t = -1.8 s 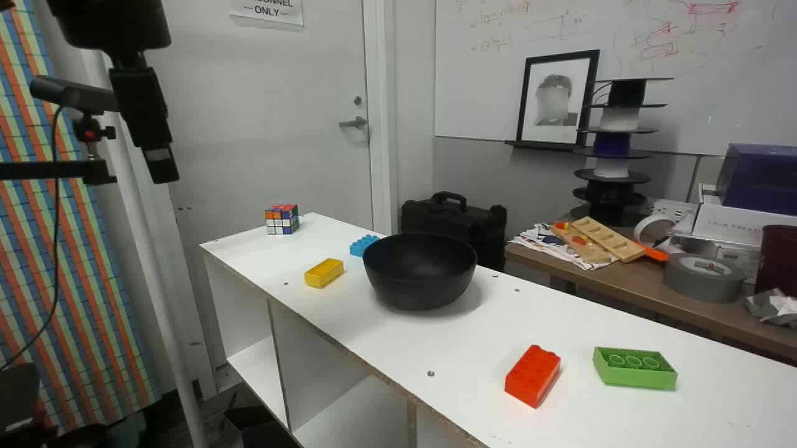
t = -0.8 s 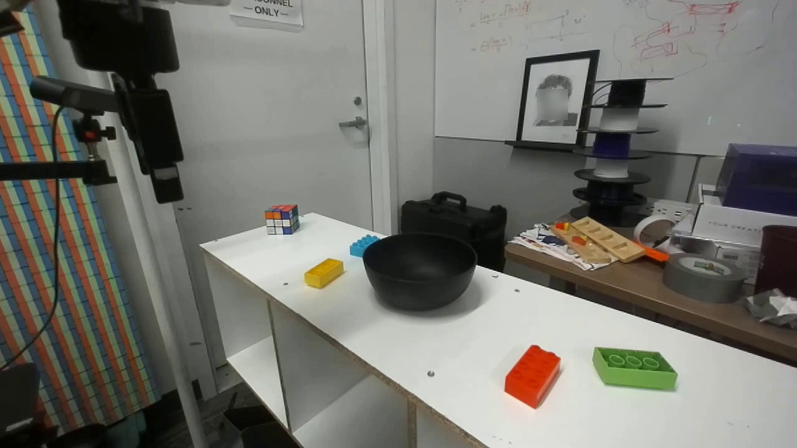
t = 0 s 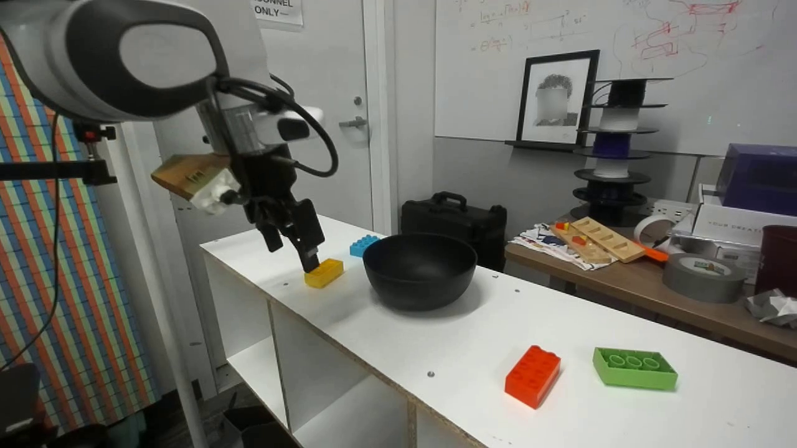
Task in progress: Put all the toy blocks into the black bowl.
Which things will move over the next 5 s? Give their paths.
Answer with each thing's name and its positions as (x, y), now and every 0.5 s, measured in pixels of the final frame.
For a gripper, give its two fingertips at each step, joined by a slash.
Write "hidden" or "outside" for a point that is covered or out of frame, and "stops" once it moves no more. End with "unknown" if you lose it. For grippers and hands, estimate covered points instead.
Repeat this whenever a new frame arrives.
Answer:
yellow toy block: (324, 273) (324, 273) (324, 273) (322, 272) (338, 230) (363, 232) (388, 253) (414, 274) stops
gripper: (309, 266)/(276, 248) (337, 274)/(300, 264) (341, 272)/(306, 265) (335, 277)/(320, 274) (344, 242)/(332, 237) (412, 202)/(402, 195) (443, 234)/(432, 223) (402, 218)/(383, 200) (328, 201)/(305, 187) (338, 218)/(305, 209) (376, 243)/(341, 237)

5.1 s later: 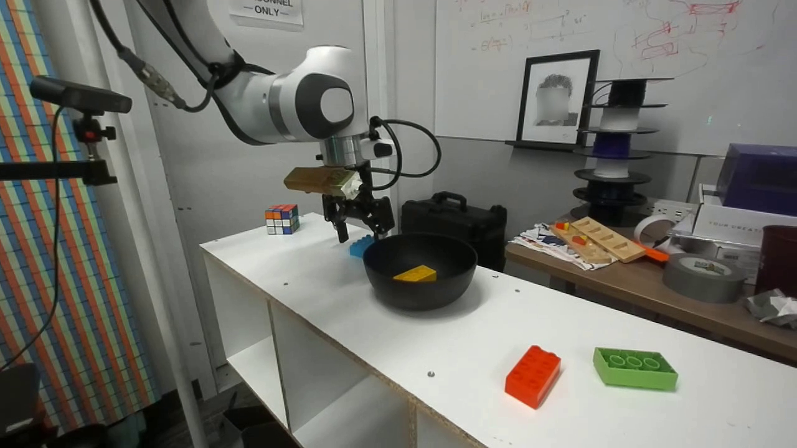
blue toy block: (365, 246) (363, 246) (336, 243) (343, 209) (396, 212) (412, 251) (423, 280) stops
gripper: (379, 249)/(345, 242) (372, 251)/(347, 246) (344, 248)/(332, 245) (350, 215)/(338, 210) (404, 220)/(391, 212) (433, 230)/(405, 213) (431, 224)/(396, 195) (465, 295)/(422, 236) (554, 285)/(484, 248) (538, 365)/(460, 324) (590, 424)/(490, 363)

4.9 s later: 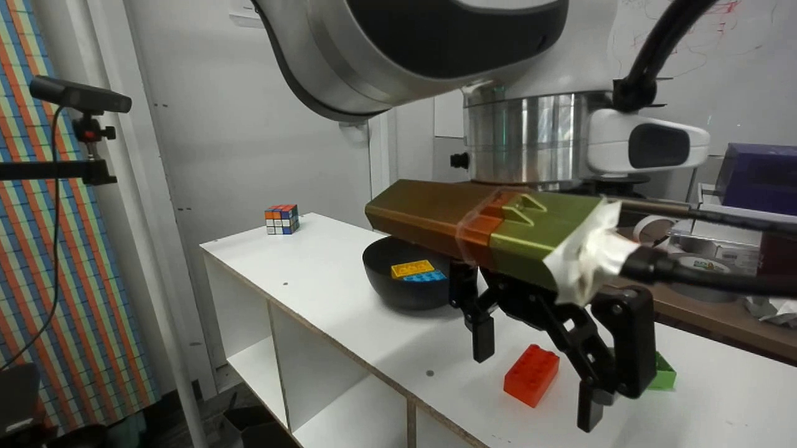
red toy block: (532, 375) (532, 375) (532, 375) (532, 375) (532, 372) (532, 366) (517, 322) (463, 208) (427, 208) (425, 263) (427, 284)
gripper: (586, 421)/(486, 362) (562, 395)/(482, 342) (551, 410)/(472, 359) (577, 405)/(495, 355) (581, 416)/(521, 372) (546, 383)/(524, 359) (540, 365)/(526, 334) (472, 214)/(465, 194) (426, 216)/(421, 200) (437, 246)/(426, 208) (518, 275)/(497, 217)

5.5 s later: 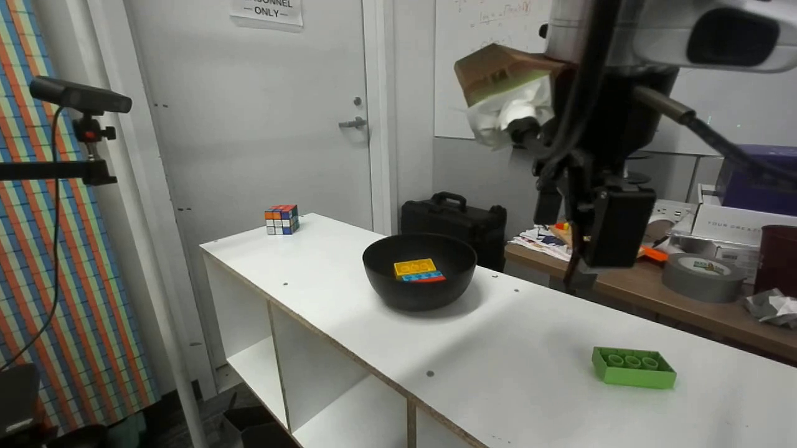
green toy block: (634, 368) (634, 368) (634, 368) (632, 367) (606, 344) (593, 342) (585, 341) (583, 341) (583, 341) (581, 339) (566, 307)
gripper: (575, 287)/(543, 228) (616, 372)/(582, 309) (658, 421)/(617, 354) (663, 408)/(635, 369) (642, 391)/(598, 339) (632, 387)/(580, 339) (632, 373)/(572, 330) (620, 355)/(560, 314) (601, 362)/(548, 321) (587, 356)/(555, 332) (588, 341)/(564, 324)

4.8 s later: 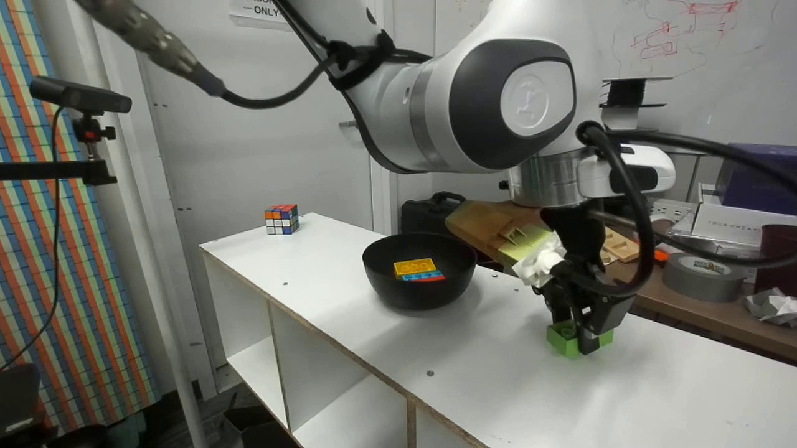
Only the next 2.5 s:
green toy block: (579, 337) (545, 261) (469, 230) (398, 208) (432, 256) (410, 260)
gripper: (588, 351)/(565, 334) (559, 280)/(536, 266) (411, 174)/(399, 165) (400, 218)/(389, 207) (435, 266)/(424, 252) (416, 245)/(399, 226)

